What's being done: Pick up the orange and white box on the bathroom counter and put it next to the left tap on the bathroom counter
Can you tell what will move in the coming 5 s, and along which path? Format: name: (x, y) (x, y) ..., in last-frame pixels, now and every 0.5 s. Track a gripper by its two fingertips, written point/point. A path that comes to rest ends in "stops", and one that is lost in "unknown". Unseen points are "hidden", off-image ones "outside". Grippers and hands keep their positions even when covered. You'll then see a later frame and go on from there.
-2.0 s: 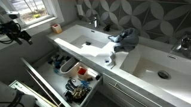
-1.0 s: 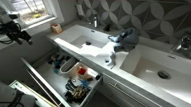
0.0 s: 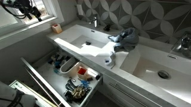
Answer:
gripper: (41, 21)/(32, 20) (47, 17)/(39, 15) (53, 20)/(45, 18) (52, 20)/(45, 17) (55, 20)/(47, 18) (59, 22)/(53, 20) (62, 24)/(56, 22) (62, 25)/(57, 24) (61, 26)/(57, 25) (60, 27)/(58, 26) (59, 26)/(59, 26)

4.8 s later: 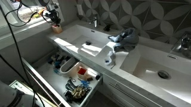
orange and white box: (57, 29) (57, 27) (59, 20) (65, 13) (70, 12) (73, 13) (77, 15) (82, 18) (85, 20) (85, 21) (86, 22)
gripper: (59, 27)/(59, 27) (59, 26)/(59, 26) (61, 18)/(61, 18) (68, 12)/(68, 11) (69, 11)/(69, 11) (72, 10)/(72, 10) (76, 14)/(76, 13) (81, 16)/(81, 16) (82, 19)/(82, 19) (83, 19)/(83, 19) (84, 21)/(84, 21)

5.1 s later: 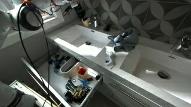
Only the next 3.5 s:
gripper: (85, 21)/(85, 21) (85, 21)/(85, 21) (85, 22)/(85, 22) (84, 22)/(86, 20) (82, 20)/(85, 15) (80, 14)/(82, 11) (80, 8)/(78, 8) (79, 7)/(76, 7)

